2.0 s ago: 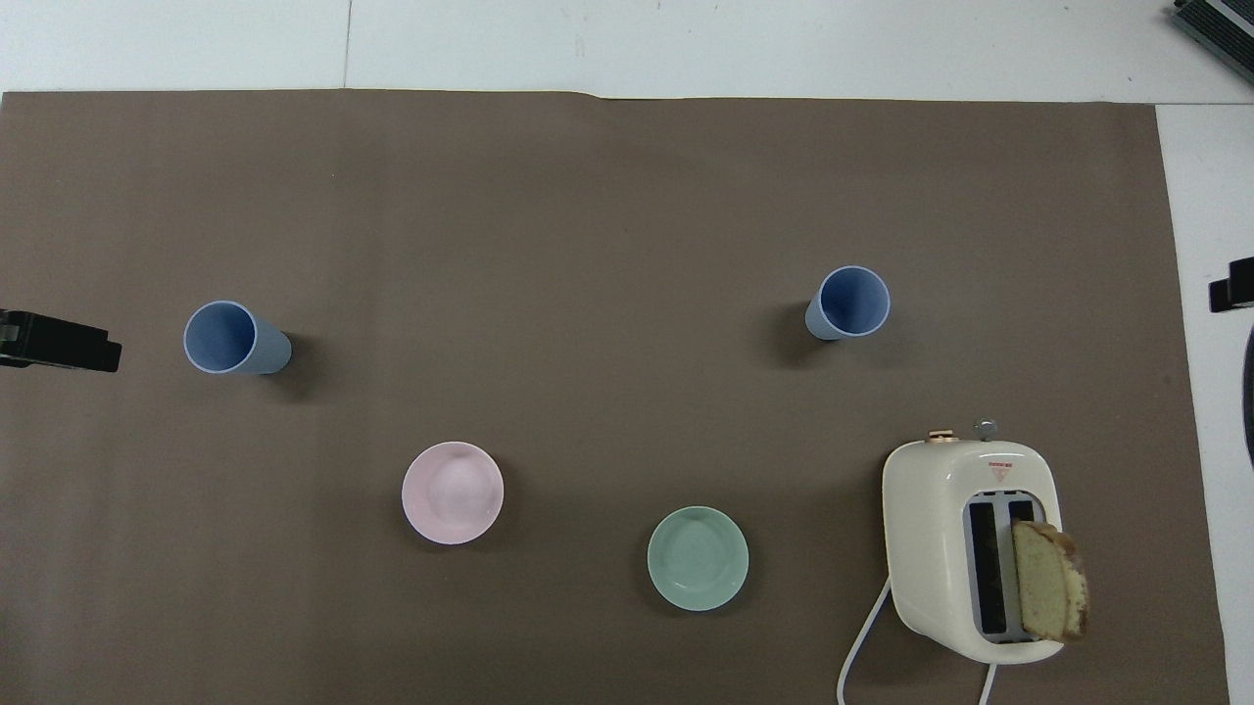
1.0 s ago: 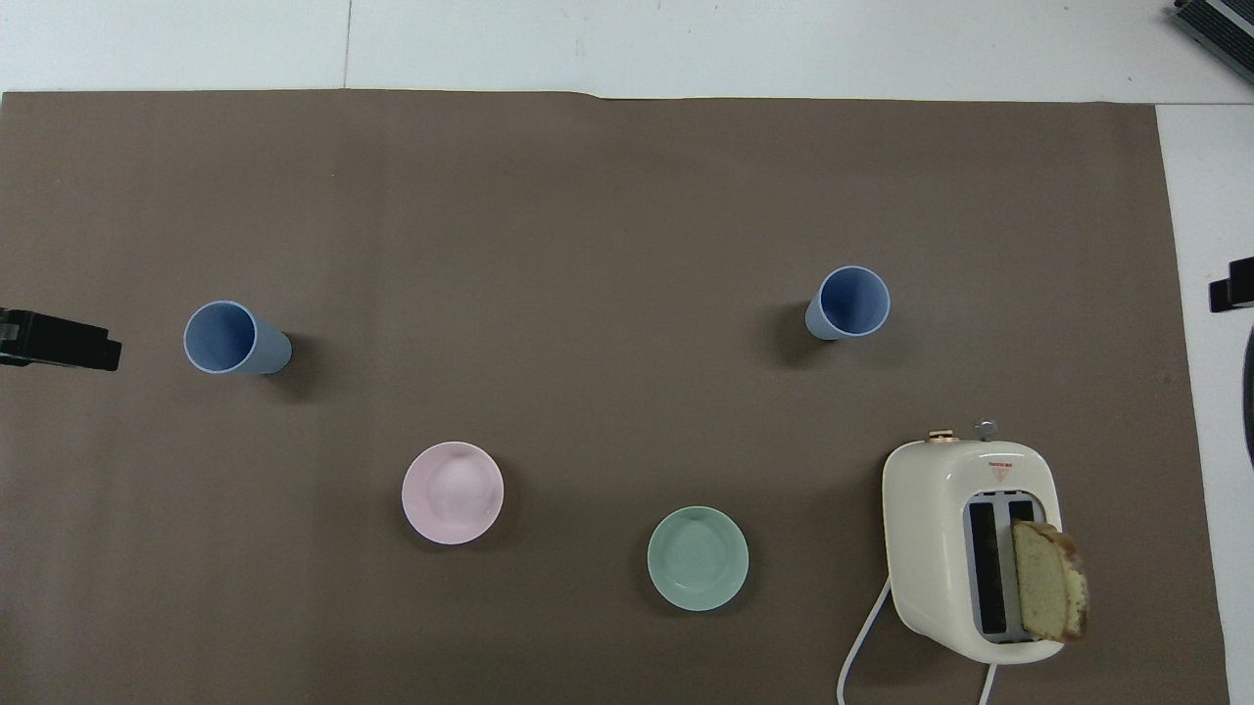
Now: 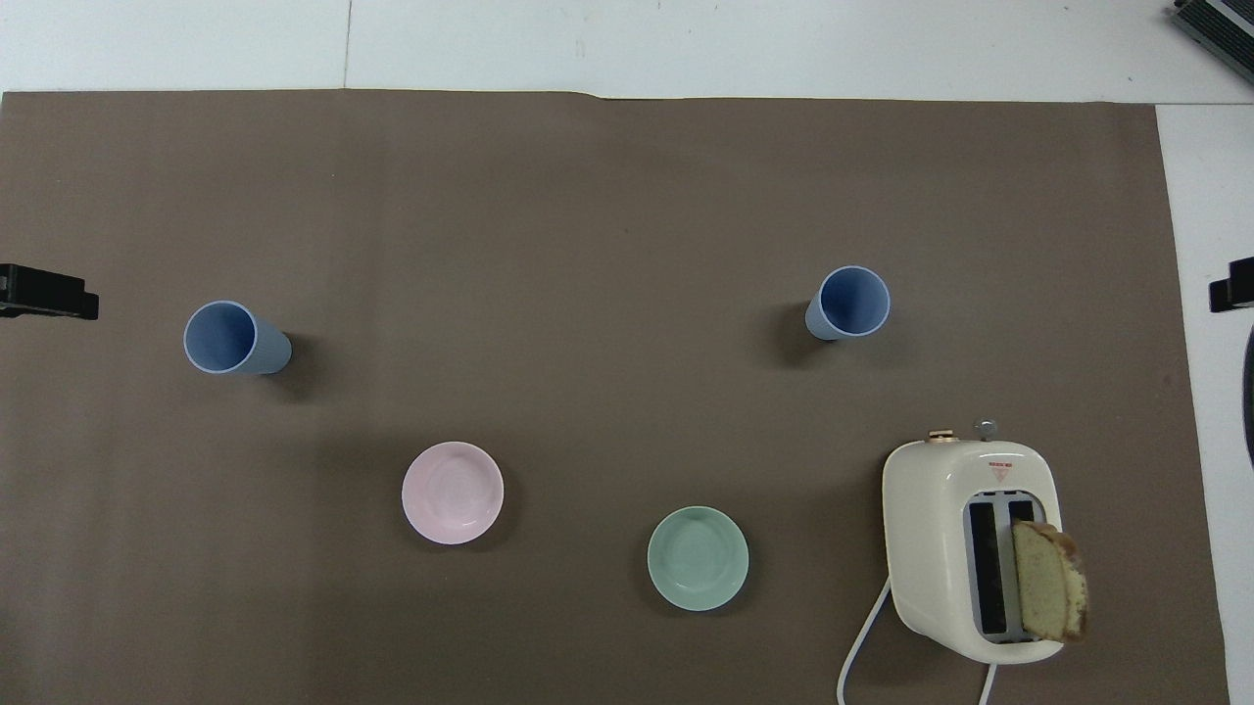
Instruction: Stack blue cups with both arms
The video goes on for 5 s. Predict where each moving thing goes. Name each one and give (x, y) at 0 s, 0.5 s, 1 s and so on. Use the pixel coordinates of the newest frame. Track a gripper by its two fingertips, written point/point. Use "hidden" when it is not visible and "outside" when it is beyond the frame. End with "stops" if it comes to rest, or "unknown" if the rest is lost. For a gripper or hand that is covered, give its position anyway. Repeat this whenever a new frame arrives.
blue cup: (237, 341) (237, 341) (237, 341) (237, 341) (237, 341) (234, 320) (347, 311) (494, 316) (563, 322) stops
robot's left gripper: (77, 305)/outside (79, 287)/outside (167, 314)/(84, 325) (213, 324)/(137, 340) (205, 334)/(171, 341) (186, 322)/(183, 323) (277, 310)/(273, 312) (442, 323)/(439, 325) (530, 328)/(526, 330) stops

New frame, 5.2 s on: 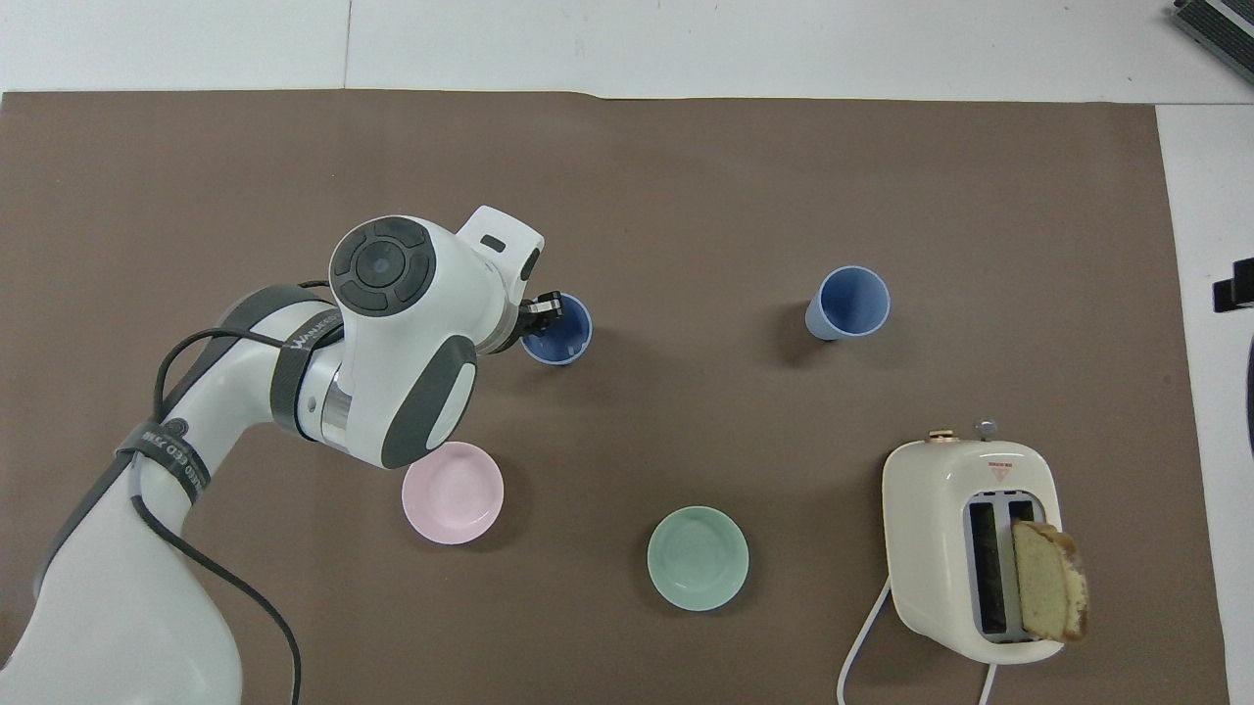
blue cup: (848, 304) (848, 304) (848, 304) (848, 304) (848, 304) (848, 304) (848, 304) (848, 303) (847, 299) (830, 294) (719, 304)
robot's left gripper: (530, 325)/(506, 332) (478, 303)/(398, 319) (337, 327)/(243, 328) (247, 340)/(145, 332) (130, 348)/(6, 340) (105, 348)/outside (115, 349)/outside (120, 350)/outside (124, 350)/(4, 340) stops
robot's right gripper: outside/(1228, 296) outside/(1204, 285) (1133, 264)/(1036, 266) (1009, 252)/(929, 257) (965, 276)/(891, 281) (940, 285)/(871, 289) (919, 290)/(853, 294) (890, 296)/(869, 297) (884, 292)/(880, 292) (834, 288)/(830, 288) (714, 315)/(709, 315)

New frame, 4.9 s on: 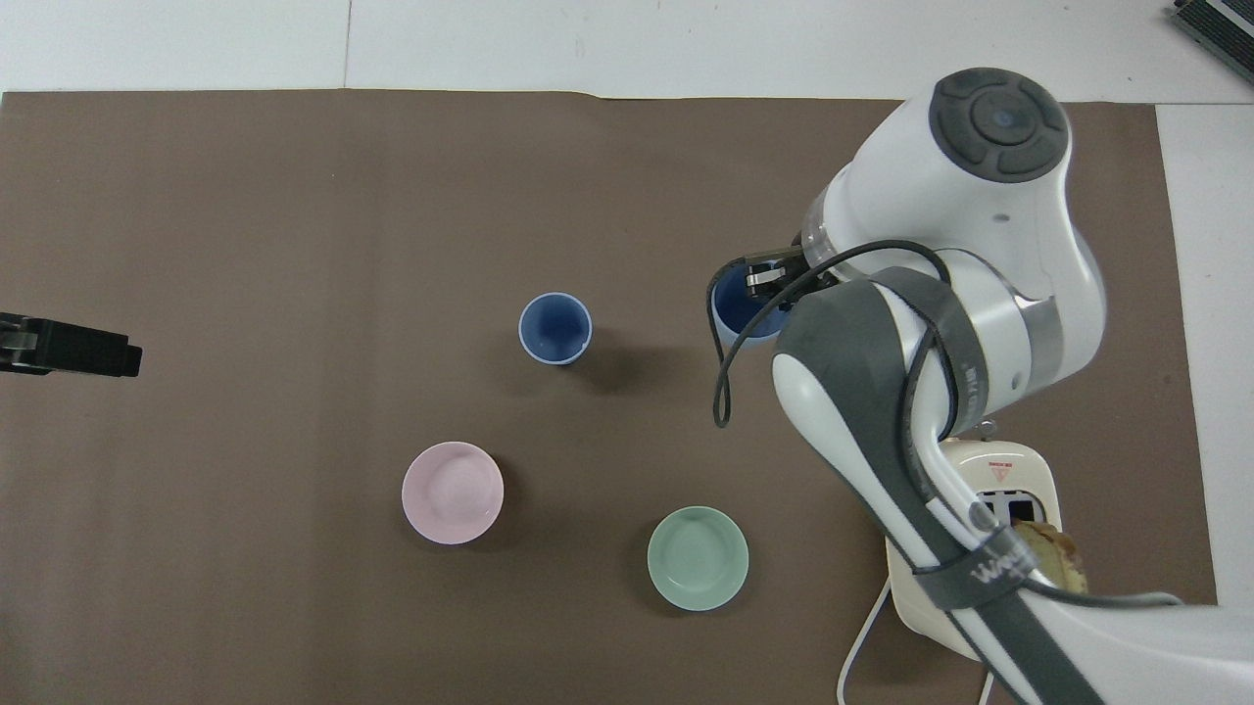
blue cup: (754, 302) (594, 311) (583, 307) (570, 302) (562, 312) (554, 322) (560, 323) (565, 324) (562, 325) (553, 327) (553, 327)
robot's right gripper: (732, 311)/(728, 311) (642, 313)/(638, 313) (608, 304)/(604, 304) (602, 310)/(598, 310) (591, 326)/(587, 327) (591, 328)/(587, 328) (597, 328)/(593, 328) (607, 322)/(601, 322) (636, 316)/(569, 318) (693, 304)/(617, 309) (877, 263)/(790, 267)

